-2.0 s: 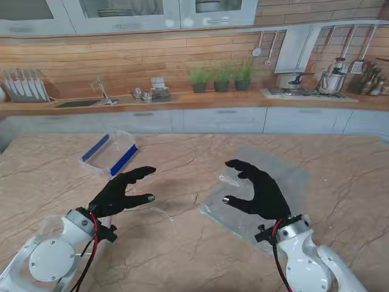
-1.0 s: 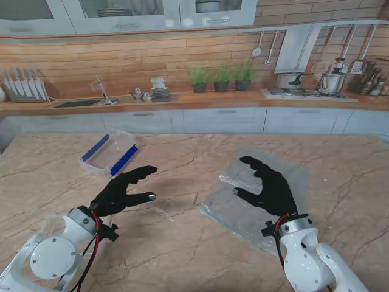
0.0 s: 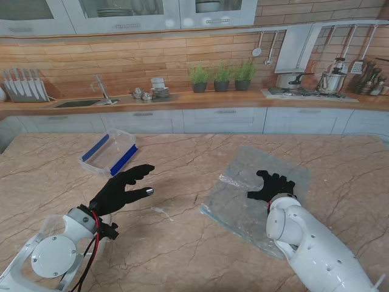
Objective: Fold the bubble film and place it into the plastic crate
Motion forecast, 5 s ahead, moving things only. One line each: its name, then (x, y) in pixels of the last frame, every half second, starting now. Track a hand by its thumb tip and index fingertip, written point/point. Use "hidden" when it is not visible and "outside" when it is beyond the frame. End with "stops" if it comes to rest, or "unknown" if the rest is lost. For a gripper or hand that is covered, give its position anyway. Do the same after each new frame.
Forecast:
translucent blue plastic film: (258, 197) (252, 197) (229, 201) (219, 221) (222, 229) stops
left hand: (153, 191)/(154, 167) (152, 189)/(154, 167) (151, 188)/(153, 166) (152, 187)/(154, 167) (155, 187)/(156, 166) (171, 180)/(165, 160) (176, 182)/(175, 165) (179, 187)/(179, 168) (181, 191)/(182, 171) (182, 191)/(183, 172) (183, 190)/(184, 173)
right hand: (248, 195)/(257, 173) (238, 200)/(246, 179) (216, 207)/(216, 184) (208, 227)/(205, 201) (208, 224)/(207, 198) (213, 195)/(216, 171) (229, 184)/(233, 164) (233, 185)/(238, 164) (240, 188)/(242, 166) (243, 189)/(244, 170) (244, 191)/(244, 176)

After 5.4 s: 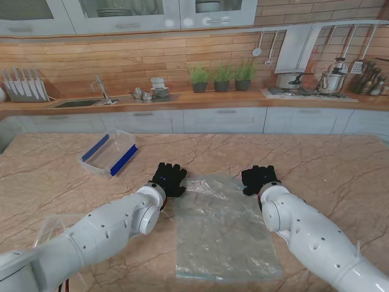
translucent blue plastic film: (223, 228) (220, 226) (219, 223) (215, 208) (214, 187) (214, 187) (216, 200) (217, 211) (219, 215) (219, 218) (219, 220)
left hand: (184, 189)/(185, 173) (184, 187)/(187, 175) (182, 185)/(185, 175) (180, 170)/(182, 160) (178, 153)/(181, 143) (180, 157)/(184, 148) (182, 176)/(188, 169) (184, 197)/(191, 192) (184, 209)/(190, 205) (184, 217)/(190, 209) (192, 225)/(196, 213)
right hand: (244, 192)/(244, 181) (243, 190)/(243, 182) (242, 185)/(240, 178) (240, 171)/(238, 165) (240, 153)/(238, 147) (243, 158)/(239, 153) (247, 180)/(243, 175) (251, 201)/(247, 191) (255, 204)/(257, 186) (251, 192)/(250, 177) (238, 189)/(236, 176)

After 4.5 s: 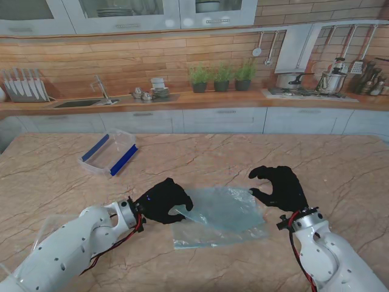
left hand: (184, 217)/(190, 209) (192, 225)/(196, 213) (199, 215)/(201, 204) (204, 217)/(205, 208) (208, 218)/(208, 208) (209, 218)/(209, 208) (209, 219)/(209, 210) (210, 217)/(210, 209) (210, 213)/(210, 203) (210, 205)/(209, 197) (210, 199)/(208, 198)
right hand: (250, 191)/(250, 176) (237, 189)/(236, 176) (239, 192)/(239, 172) (240, 197)/(239, 177) (244, 196)/(241, 183) (242, 198)/(241, 184) (238, 197)/(240, 180) (241, 196)/(241, 184) (238, 193)/(236, 185) (229, 189)/(228, 179) (217, 186)/(217, 176)

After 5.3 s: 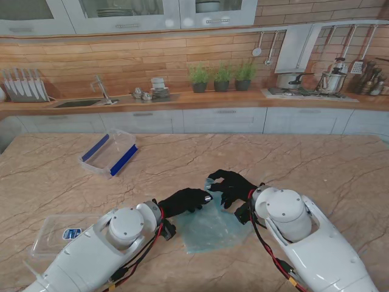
translucent blue plastic film: (213, 219) (208, 220) (208, 221) (208, 222) (207, 223) (208, 222) (208, 216) (208, 212) (208, 206) (211, 198) (211, 195)
left hand: (211, 198)/(207, 200) (206, 195)/(202, 198) (210, 204)/(202, 198) (206, 205)/(194, 191) (196, 208)/(189, 192) (196, 210)/(190, 191) (196, 207)/(189, 186) (197, 205)/(191, 184) (200, 202)/(195, 181) (202, 194)/(196, 169) (201, 187)/(196, 155)
right hand: (208, 187)/(208, 177) (202, 189)/(200, 178) (199, 195)/(197, 183) (203, 196)/(200, 183) (215, 189)/(215, 175) (213, 194)/(219, 181) (210, 203)/(216, 189) (211, 202)/(217, 187) (213, 198)/(218, 182) (216, 191)/(219, 173) (215, 187)/(215, 170)

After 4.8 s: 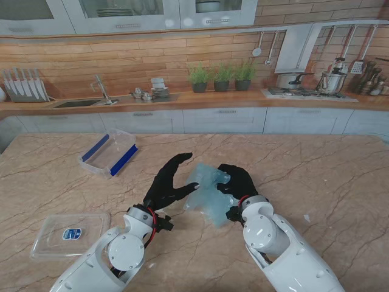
translucent blue plastic film: (212, 194) (208, 197) (209, 198) (211, 197) (212, 196) (210, 189) (220, 185) stops
left hand: (198, 186)/(191, 155) (205, 189)/(204, 156) (203, 188)/(203, 161) (200, 185)/(200, 169) (197, 184)/(198, 171) (196, 181)/(195, 159) (155, 164)/(151, 141) (137, 161)/(133, 141) (132, 168)/(128, 148) (128, 168)/(125, 151) (127, 168)/(128, 154)
right hand: (218, 187)/(218, 169) (211, 188)/(208, 172) (209, 189)/(207, 174) (209, 190)/(207, 176) (209, 189)/(209, 175) (214, 180)/(213, 170) (226, 176)/(226, 165) (226, 176)/(226, 165) (225, 176)/(226, 165) (224, 177)/(225, 165) (227, 175)/(227, 164)

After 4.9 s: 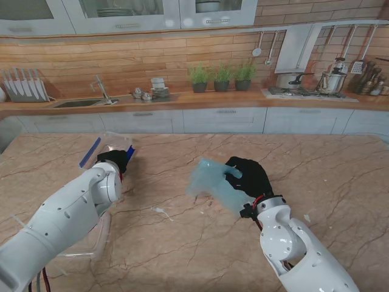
translucent blue plastic film: (221, 184) (227, 182) (235, 180) (242, 179) (244, 179) (244, 179) (244, 179) (244, 179) (240, 178) (223, 171) (206, 162)
clear plastic crate with blue clips: (107, 156) (130, 156) (165, 165) (189, 173) (195, 178) stops
left hand: (125, 169)/(125, 153) (138, 167)/(142, 157) (167, 177)/(172, 169) (188, 188)/(194, 181) (192, 195)/(199, 188) (193, 197)/(200, 190) (191, 198)/(198, 192) (189, 198)/(196, 193) (183, 190)/(193, 179) (166, 176)/(168, 159) (155, 168)/(154, 149)
right hand: (226, 175)/(226, 164) (232, 174)/(233, 163) (243, 173)/(244, 162) (250, 172)/(251, 162) (253, 172)/(254, 162) (253, 172)/(255, 162) (253, 172)/(255, 162) (253, 172)/(255, 162) (249, 171)/(250, 160) (229, 160)/(228, 150) (208, 150)/(206, 140)

